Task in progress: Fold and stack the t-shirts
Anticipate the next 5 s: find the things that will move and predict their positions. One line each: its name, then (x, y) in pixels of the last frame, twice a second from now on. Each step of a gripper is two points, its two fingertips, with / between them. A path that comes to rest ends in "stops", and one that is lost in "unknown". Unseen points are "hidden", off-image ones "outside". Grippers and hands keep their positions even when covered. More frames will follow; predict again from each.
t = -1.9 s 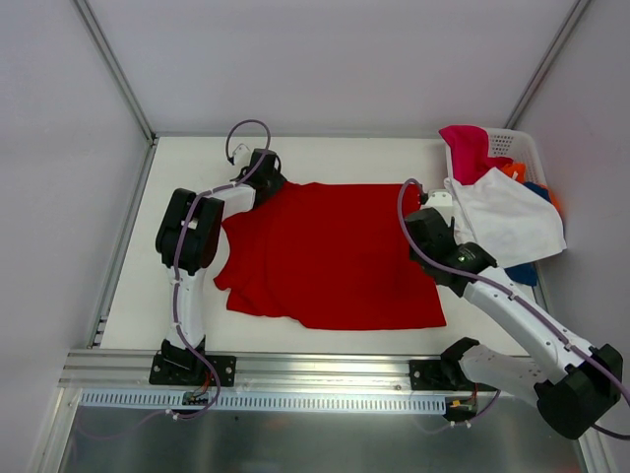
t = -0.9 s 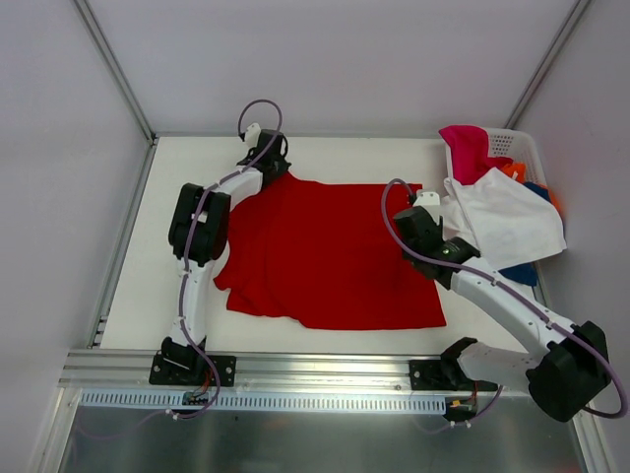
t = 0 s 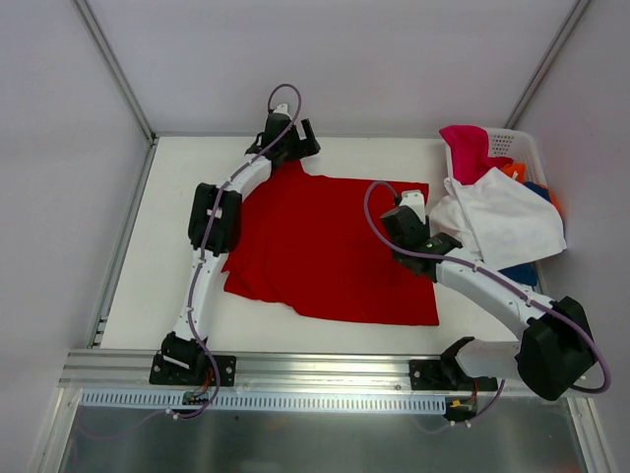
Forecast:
robot's left gripper: (294, 154)/(319, 146) (248, 121)/(282, 113) (222, 256)/(251, 240) (218, 305)/(242, 285) (212, 305)/(231, 284) (210, 302)/(225, 285) (218, 289)/(232, 273) (227, 282)/(231, 276) (232, 283)/(232, 282) (233, 266)/(233, 266) (247, 237)/(248, 236)
robot's right gripper: (404, 247)/(418, 246) (380, 240)/(403, 237) (356, 249)/(390, 244) (377, 281)/(410, 284) (371, 291)/(405, 292) (361, 292)/(395, 290) stops

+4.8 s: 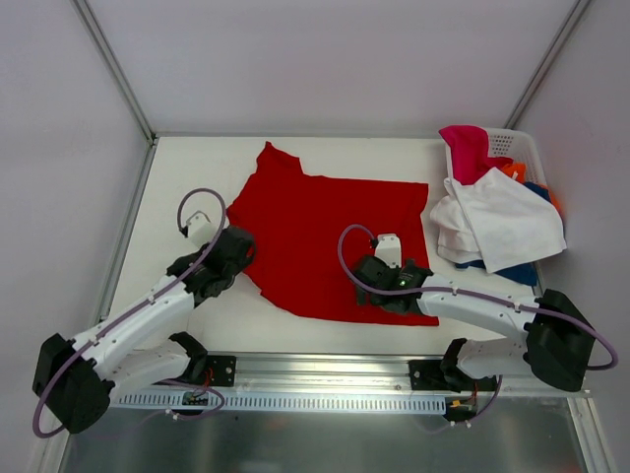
robot's left gripper: (237, 256)/(237, 255) (274, 206)/(302, 195) (270, 206)/(302, 198) (243, 224)/(276, 213) (253, 245)/(280, 235) (259, 245)/(285, 235) (262, 244)/(286, 233) (266, 241)/(290, 230) (268, 239)/(290, 229) (273, 237)/(285, 231) (278, 235)/(278, 234)
robot's right gripper: (366, 292)/(400, 289) (365, 296)/(398, 291) (363, 296)/(396, 290) (356, 298)/(388, 291) (363, 300)/(397, 295) (365, 304)/(399, 299) (366, 309)/(400, 302) (364, 308)/(397, 301) stops

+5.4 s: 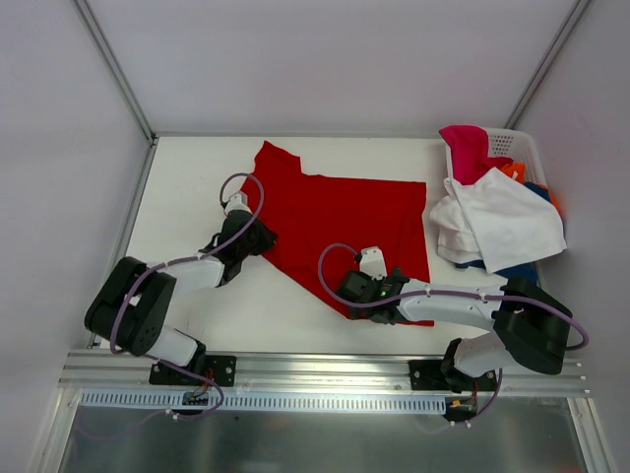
red t-shirt: (339, 238) (335, 238) (324, 243) (314, 249) (305, 254) (302, 255) stops
robot's left gripper: (275, 234)/(276, 234) (254, 228)/(255, 228) (239, 276)/(239, 276) (210, 308)/(210, 308) (200, 311)/(200, 310) (193, 306)/(202, 270) (189, 252)/(216, 225) (244, 198)/(244, 198) (256, 191)/(256, 190) (250, 180)/(250, 180) (255, 176)/(256, 175)
robot's right gripper: (361, 305)/(393, 298) (358, 306)/(390, 298) (356, 308)/(389, 299) (361, 310)/(393, 301) (355, 314)/(386, 302) (351, 314)/(383, 301) (349, 309)/(382, 296) (366, 309)/(400, 301) (374, 310)/(409, 302) (379, 278)/(415, 276) (375, 278)/(410, 273)

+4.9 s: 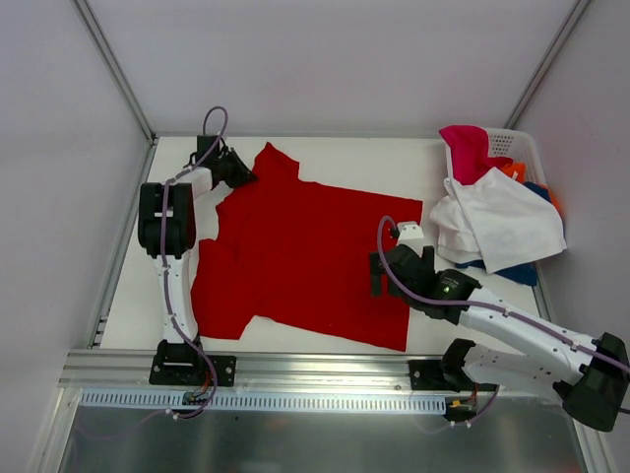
red t-shirt: (299, 256) (296, 252) (284, 238) (268, 221) stops
robot's left gripper: (257, 178)/(257, 177) (254, 172)/(254, 171) (235, 164)/(235, 163) (201, 158)/(208, 147) (194, 115)/(212, 95) (182, 236)/(205, 216) (181, 292)/(197, 266) (193, 306)/(206, 282) (166, 276)/(190, 250) (178, 289)/(197, 260) (177, 291)/(191, 263)
robot's right gripper: (376, 278)/(411, 274) (380, 268)/(416, 265) (387, 267)/(423, 265) (387, 276)/(423, 273) (384, 286)/(420, 282) (381, 252)/(412, 257) (369, 247)/(390, 260) (373, 256)/(392, 272) (370, 250)/(388, 267) (363, 244)/(377, 261) (363, 244)/(377, 261)

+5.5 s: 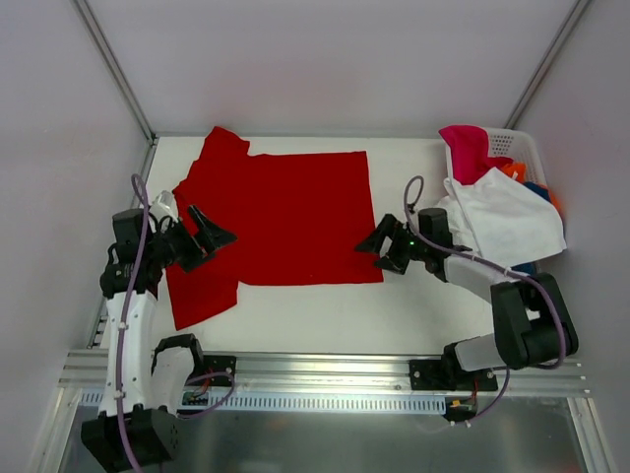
robot's left gripper: (214, 251)/(234, 234) (216, 226)/(230, 219) (214, 221)/(232, 209) (205, 209)/(225, 198) (202, 216)/(217, 205) (114, 253)/(128, 246) (144, 298)/(161, 290) (161, 301)/(181, 300) (167, 309)/(190, 307) (178, 308)/(197, 308) (181, 307)/(194, 308)
robot's right gripper: (354, 248)/(372, 262) (225, 233)/(262, 222) (214, 222)/(254, 217) (207, 211)/(247, 207) (200, 215)/(239, 215) (294, 263)/(331, 258) (312, 262)/(349, 259) (313, 265)/(349, 262) (326, 262)/(363, 262) (351, 262)/(387, 265) (374, 262)/(408, 268)

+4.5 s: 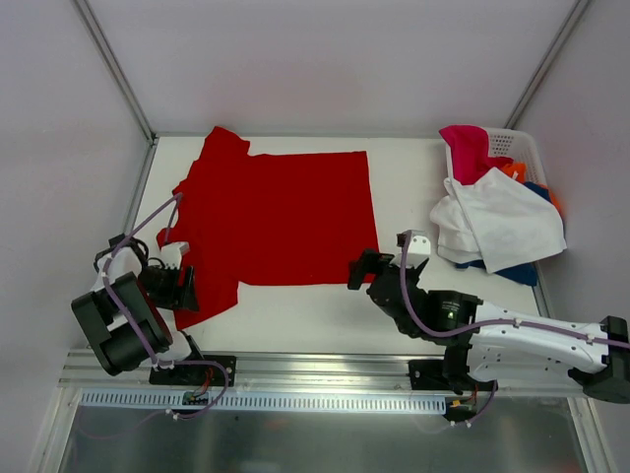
robot's left gripper: (178, 308)/(197, 308) (181, 307)/(194, 308) (182, 307)/(192, 308) (180, 307)/(196, 311) (180, 307)/(200, 314) (194, 314)/(194, 314) (195, 311)/(196, 311) (215, 257)/(216, 257) (218, 266)/(219, 266) stops
robot's right gripper: (351, 262)/(387, 265) (374, 262)/(408, 268) (383, 267)/(416, 273) (391, 263)/(425, 270) (396, 263)/(430, 270) (402, 263)/(436, 271) (389, 265)/(425, 268) (357, 271)/(388, 273) (355, 271)/(386, 276) (358, 268)/(388, 275) (358, 265)/(374, 269)

